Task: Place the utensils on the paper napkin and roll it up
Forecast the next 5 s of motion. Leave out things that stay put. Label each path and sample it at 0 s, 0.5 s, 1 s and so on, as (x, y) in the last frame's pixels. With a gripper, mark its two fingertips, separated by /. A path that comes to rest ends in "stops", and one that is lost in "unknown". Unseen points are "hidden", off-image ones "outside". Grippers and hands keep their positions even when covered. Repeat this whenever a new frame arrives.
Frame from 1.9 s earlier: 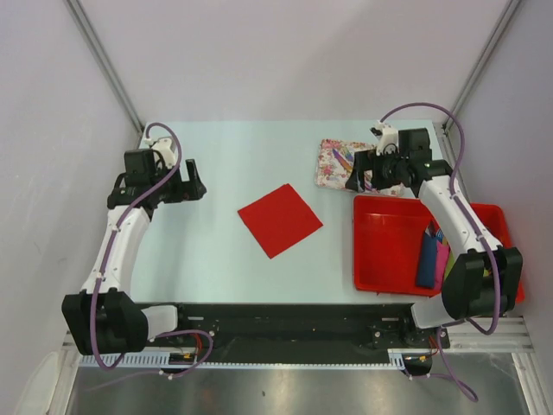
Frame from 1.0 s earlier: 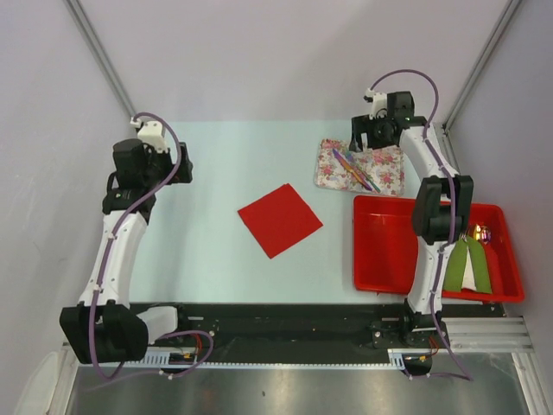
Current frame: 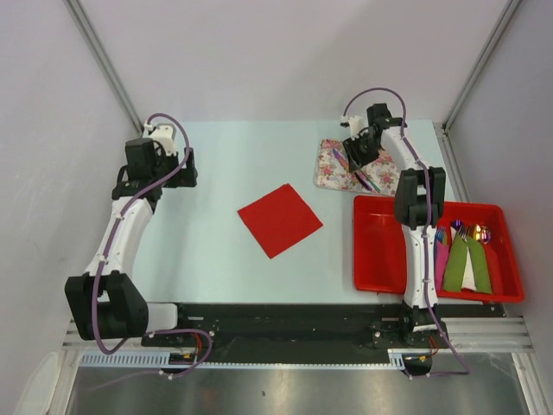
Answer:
iridescent knife: (352, 169) (352, 169) (351, 169) (347, 169) (340, 166) (334, 166) (323, 172) (302, 184) (285, 195) (284, 200) (282, 203)
robot's left gripper: (166, 172)/(195, 173) (167, 173)/(196, 174) (166, 174)/(195, 176) (168, 176)/(196, 178) (168, 176)/(196, 177) (169, 175)/(198, 177) (172, 177)/(200, 179) (174, 183)/(202, 185) (173, 190)/(201, 189) (168, 188)/(195, 186) (165, 189)/(192, 185)
robot's right gripper: (350, 171)/(358, 167) (353, 175)/(357, 171) (354, 172)/(354, 172) (350, 171)/(350, 171) (343, 169)/(343, 169) (340, 167)/(340, 167) (334, 170)/(334, 170) (298, 199)/(298, 199) (289, 200)/(289, 200) (284, 201)/(284, 201) (283, 206)/(283, 206)

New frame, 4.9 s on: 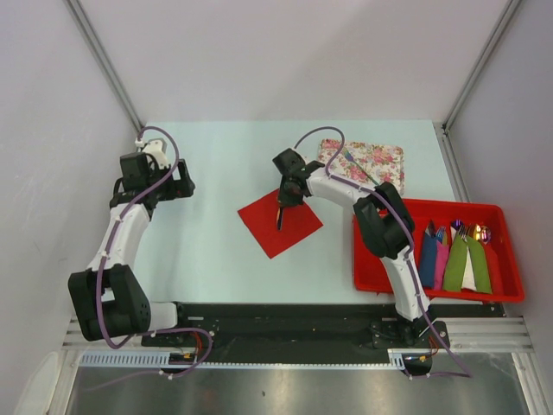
iridescent fork: (364, 171) (364, 171) (364, 171) (364, 171) (364, 171) (364, 171) (359, 154) (330, 160) (296, 186) (287, 199) (287, 202)
robot's left gripper: (166, 189)/(193, 185) (164, 189)/(191, 186) (170, 186)/(196, 184) (180, 167)/(204, 166) (186, 167)/(210, 167) (189, 168)/(214, 168) (186, 167)/(211, 168) (168, 160)/(196, 157) (170, 172)/(197, 169) stops
robot's right gripper: (283, 205)/(283, 205) (280, 207)/(285, 208) (280, 192)/(296, 195) (327, 153)/(343, 149) (354, 165)/(363, 161) (357, 168)/(362, 166) (361, 162)/(361, 162) (322, 140)/(322, 140) (292, 186)/(292, 186) (287, 198)/(287, 198) (290, 201)/(290, 201)

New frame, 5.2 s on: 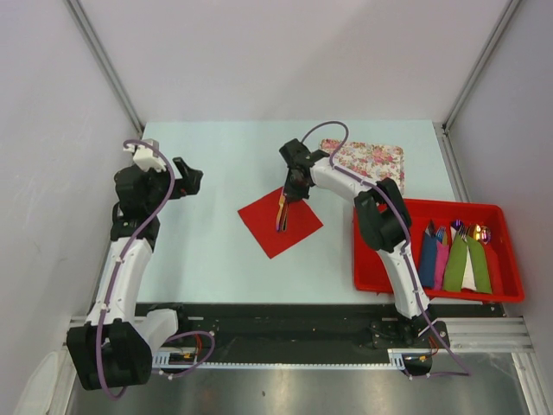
robot's left gripper: (173, 175)/(200, 172) (177, 177)/(203, 175) (189, 180)/(214, 187) (247, 221)/(250, 241) (271, 252)/(267, 264) (274, 251)/(273, 253) (273, 258)/(273, 258) (282, 247)/(282, 247) (280, 234)/(280, 234) (281, 226)/(281, 229) (281, 224)/(280, 230)
robot's right gripper: (290, 201)/(290, 201) (289, 201)/(291, 201) (286, 203)/(292, 205) (284, 182)/(301, 183) (296, 197)/(312, 193) (307, 192)/(323, 190) (306, 193)/(322, 191) (307, 198)/(318, 196) (309, 218)/(313, 219) (295, 228)/(302, 229) (291, 233)/(300, 234)

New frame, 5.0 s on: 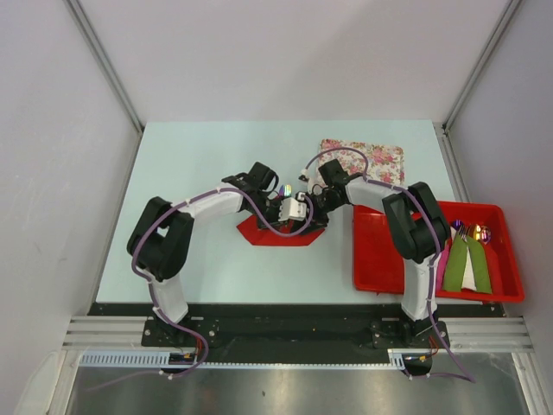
robot's left gripper: (281, 225)/(280, 230) (279, 227)/(279, 228) (276, 222)/(276, 232) (265, 218)/(270, 228) (267, 225)/(273, 233) (272, 229)/(274, 231) (275, 229)/(275, 229) (277, 228)/(277, 228) (277, 226)/(277, 226) (272, 230)/(274, 232) (271, 239)/(273, 239)

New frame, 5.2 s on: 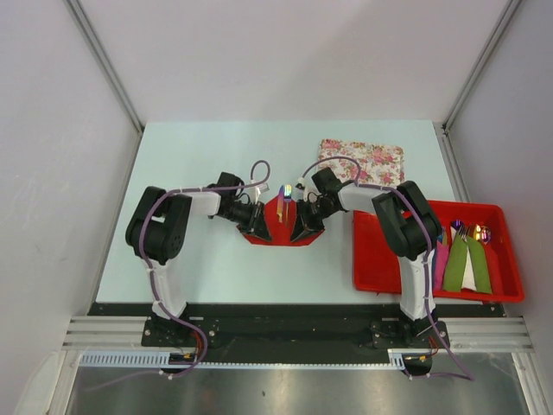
red paper napkin: (281, 223) (281, 223) (281, 223) (280, 223) (279, 223) (279, 223) (276, 222) (271, 222) stops
robot's right gripper: (292, 240)/(294, 240) (301, 226)/(310, 226) (306, 223)/(321, 221) (308, 225)/(321, 225) (299, 224)/(305, 228) (305, 228)/(313, 232) (299, 228)/(299, 228) (285, 229)/(285, 229) (272, 226)/(272, 226) stops

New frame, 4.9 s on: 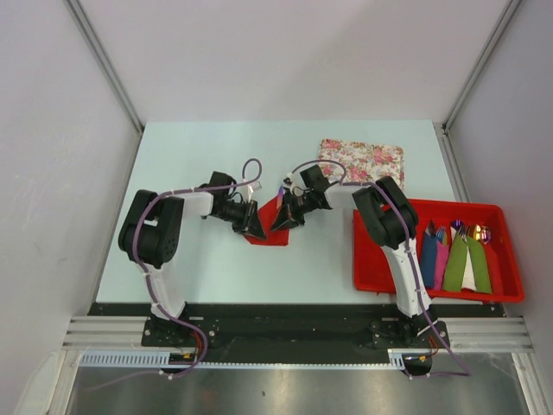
robot's left gripper: (264, 238)/(266, 237) (264, 240)/(265, 240) (251, 229)/(258, 227) (255, 224)/(261, 222) (260, 225)/(263, 224) (260, 227)/(260, 227) (260, 227)/(260, 227) (259, 227)/(259, 227) (254, 223)/(260, 222) (273, 230)/(275, 230) (273, 234)/(273, 234)
robot's right gripper: (271, 230)/(271, 230) (268, 230)/(268, 230) (262, 224)/(269, 229) (262, 224)/(268, 229) (263, 223)/(268, 228) (266, 218)/(271, 223) (280, 204)/(281, 205) (272, 222)/(272, 222) (271, 225)/(271, 225) (271, 224)/(271, 224) (273, 218)/(274, 218)

